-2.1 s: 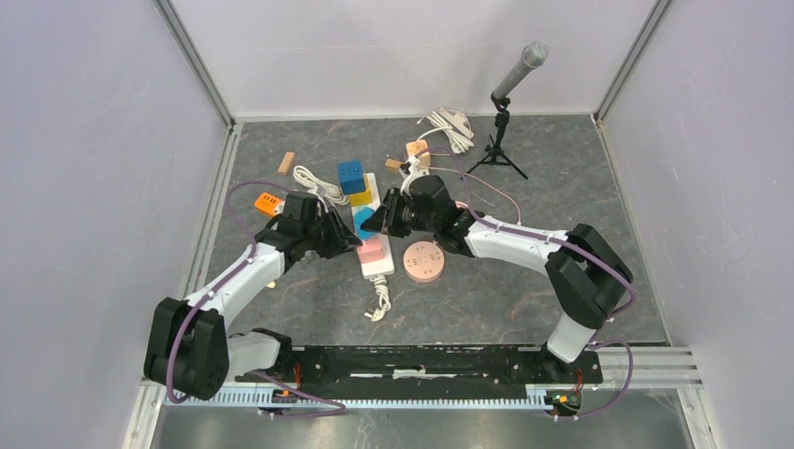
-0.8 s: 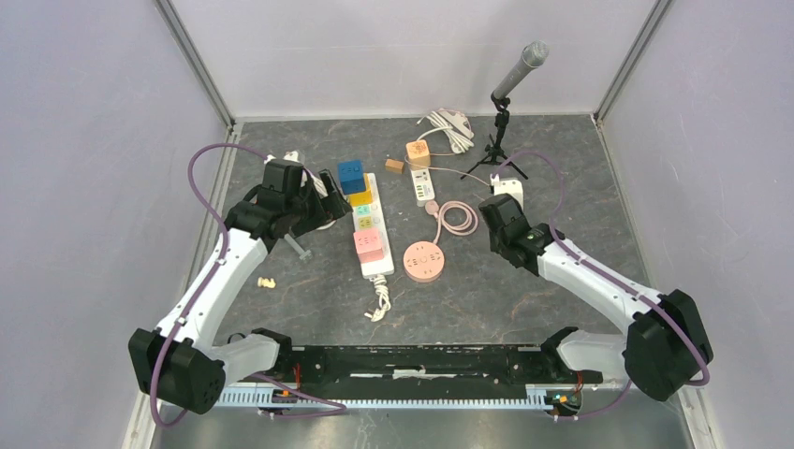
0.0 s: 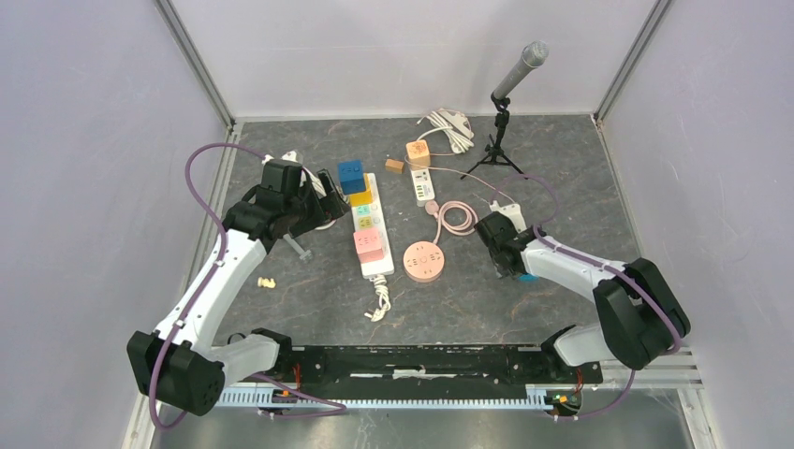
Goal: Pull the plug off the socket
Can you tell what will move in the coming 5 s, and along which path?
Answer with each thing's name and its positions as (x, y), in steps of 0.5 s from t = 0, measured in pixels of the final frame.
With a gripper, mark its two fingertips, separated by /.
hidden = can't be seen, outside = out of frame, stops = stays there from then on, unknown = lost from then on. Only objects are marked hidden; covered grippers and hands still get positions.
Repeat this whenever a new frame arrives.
pink cube adapter: (368, 244) (368, 244) (368, 244) (368, 244) (368, 244) (376, 247) (384, 249) stops
robot's left gripper: (316, 223)/(348, 209) (318, 225)/(349, 211) (320, 229)/(351, 214) (312, 241)/(342, 224) (310, 244)/(337, 228) (334, 240)/(354, 227) (358, 234)/(371, 223) (363, 239)/(371, 232) stops
robot's right gripper: (513, 268)/(543, 262) (467, 248)/(497, 240) (390, 239)/(419, 229) (353, 247)/(385, 236) (356, 246)/(380, 238) (372, 251)/(393, 240) stops

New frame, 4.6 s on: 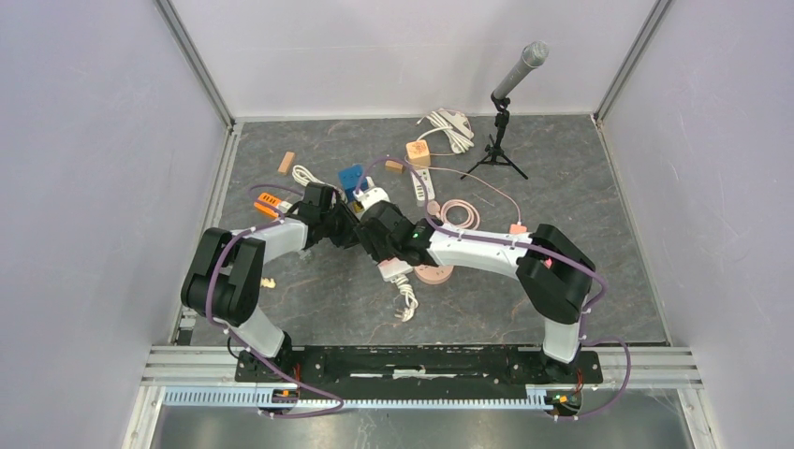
pink cube adapter: (386, 249) (386, 249) hidden hidden hidden hidden (499, 252) (492, 258) (475, 258) stops
robot's left gripper: (365, 239)/(371, 233) (366, 238)/(371, 234) (366, 238)/(371, 234) (366, 238)/(371, 234) (359, 247)/(374, 236) (336, 230)/(365, 216) (321, 233)/(351, 219) (315, 240)/(346, 227) (313, 235)/(344, 221) (328, 179)/(359, 162) (340, 186)/(368, 174)
robot's right gripper: (371, 252)/(391, 239) (372, 251)/(392, 239) (372, 251)/(391, 238) (363, 244)/(383, 231) (403, 210)/(425, 201) (479, 224)/(502, 218) (486, 246)/(508, 238) (472, 257)/(503, 245) (441, 235)/(472, 223) (394, 211)/(419, 200) (383, 203)/(405, 192)

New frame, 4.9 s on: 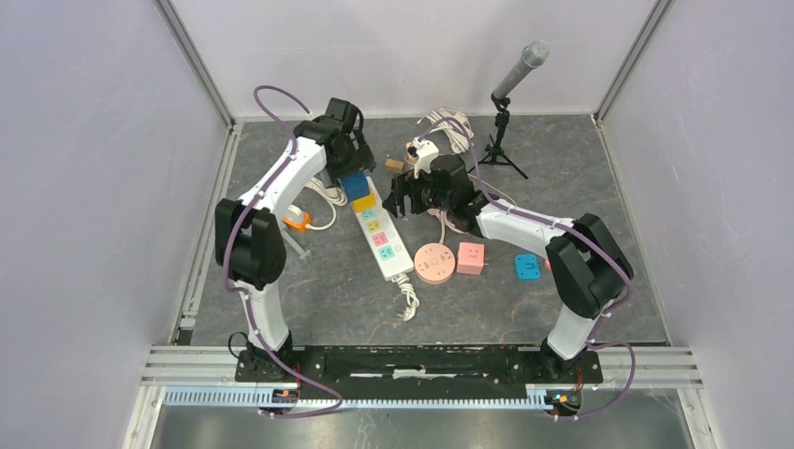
white power strip: (380, 228) (380, 229) (380, 231) (380, 232) (380, 232) (380, 232) (380, 232) (380, 232) (380, 236) (381, 242) (381, 246)
dark blue cube adapter: (355, 184) (355, 186) (356, 187) (357, 187) (356, 187) (355, 187) (357, 189) (356, 189) (356, 192) (357, 197) (357, 200)
robot's left gripper: (340, 184)/(369, 170) (345, 188)/(366, 179) (347, 189)/(370, 180) (348, 188)/(370, 180) (348, 190)/(370, 181) (347, 191)/(369, 181) (348, 189)/(371, 181) (349, 190)/(371, 182) (349, 191)/(371, 183) (349, 199)/(372, 191) (348, 201)/(371, 193)
robot's right gripper: (384, 204)/(406, 194) (379, 191)/(388, 187) (372, 187)/(378, 186) (374, 187)/(374, 187) (375, 190)/(375, 190) (371, 186)/(371, 186) (372, 186)/(372, 186) (372, 186)/(372, 186) (371, 186)/(371, 186) (369, 190)/(369, 190) (373, 201)/(381, 198)

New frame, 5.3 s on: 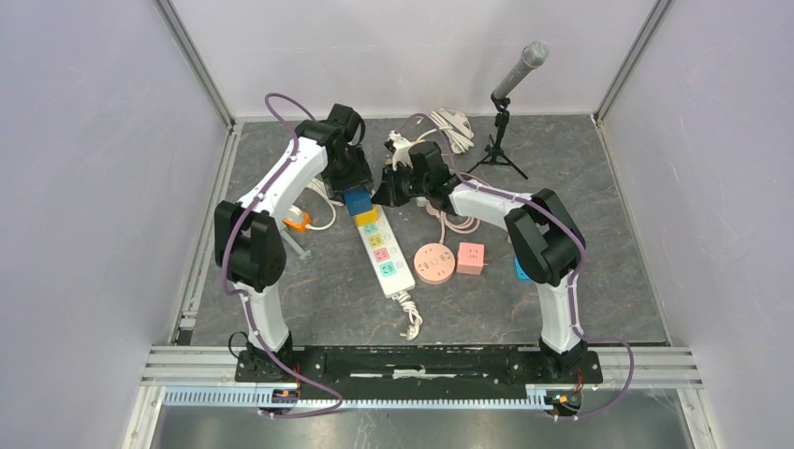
dark blue cube adapter: (357, 200) (358, 201) (358, 201) (358, 203) (356, 204) (354, 206) (354, 202) (354, 197) (354, 191) (351, 232) (349, 274)
robot's left gripper: (349, 201)/(371, 193) (350, 201)/(373, 192) (349, 201)/(373, 194) (349, 202)/(372, 194) (346, 204)/(368, 195) (344, 207)/(366, 197) (343, 208)/(365, 197) (343, 208)/(365, 198) (344, 190)/(367, 178) (324, 216)/(347, 204) (333, 283)/(354, 271)
robot's right gripper: (374, 203)/(374, 202) (378, 208)/(378, 208) (376, 207)/(376, 207) (375, 206)/(375, 206) (372, 209)/(372, 209) (371, 210)/(371, 210) (370, 210)/(370, 210) (370, 211)/(370, 211) (370, 209)/(370, 209) (381, 213)/(385, 210) (397, 225)/(413, 217)

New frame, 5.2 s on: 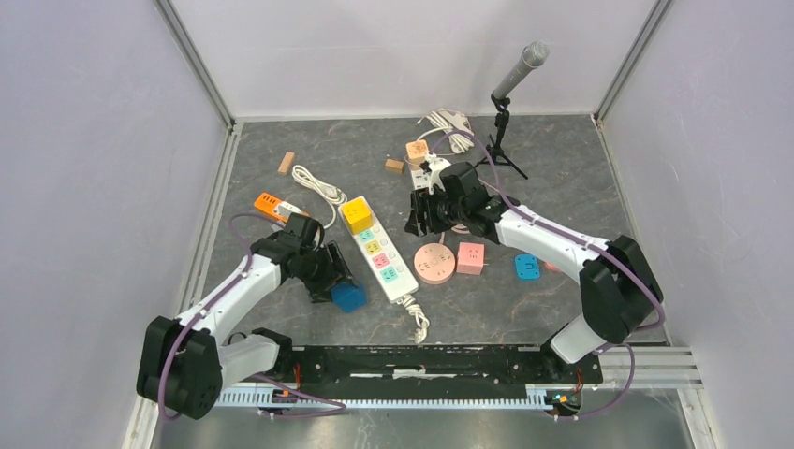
white power strip: (378, 249) (378, 249) (378, 249) (378, 249) (378, 249) (391, 250) stops
dark blue cube adapter: (347, 295) (343, 295) (329, 309) stops
yellow cube adapter: (357, 215) (357, 215) (357, 215) (357, 215) (357, 215) (370, 215) (376, 213) stops
round pink socket: (434, 263) (434, 263) (434, 263) (434, 263) (434, 263) (441, 263) (448, 261) stops
robot's left gripper: (338, 297)/(358, 284) (324, 302)/(351, 282) (301, 283)/(331, 264) (292, 272)/(322, 252) (308, 249)/(330, 230) (319, 231)/(335, 216) (345, 216)/(358, 203) (356, 211)/(364, 204) stops
robot's right gripper: (406, 229)/(423, 223) (407, 231)/(425, 225) (394, 237)/(419, 224) (362, 233)/(387, 216) (345, 218)/(370, 201) (355, 215)/(373, 203) (365, 217)/(386, 202) (365, 217)/(382, 204) stops

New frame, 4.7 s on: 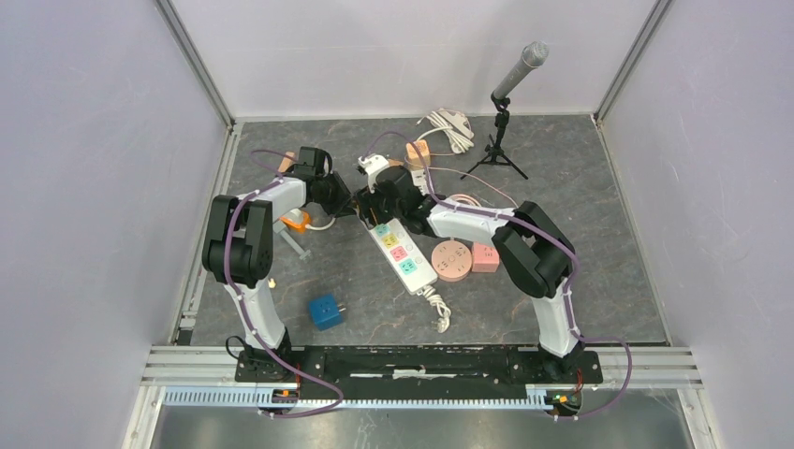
yellow cube adapter: (373, 211) (372, 202) (369, 188) (378, 183) (431, 214) (434, 226) stops
orange power strip: (283, 212) (283, 212) (283, 212) (283, 212) (283, 212) (283, 212) (283, 212) (284, 212) (285, 212) (297, 211) (309, 227)
robot's left gripper: (356, 213)/(361, 209) (356, 213)/(361, 209) (356, 214)/(361, 210) (353, 217)/(362, 210) (332, 215)/(359, 201) (310, 188)/(341, 174) (279, 194)/(311, 178) (261, 222)/(282, 197) (292, 212)/(297, 204) (304, 210)/(304, 209) (310, 233)/(317, 225)
robot's right gripper: (360, 216)/(378, 204) (361, 214)/(379, 203) (360, 212)/(377, 201) (372, 173)/(392, 164) (420, 212)/(441, 205) (421, 223)/(441, 215) (410, 213)/(440, 202) (411, 208)/(439, 197) (414, 207)/(442, 198) (401, 209)/(423, 200) (347, 213)/(360, 203)

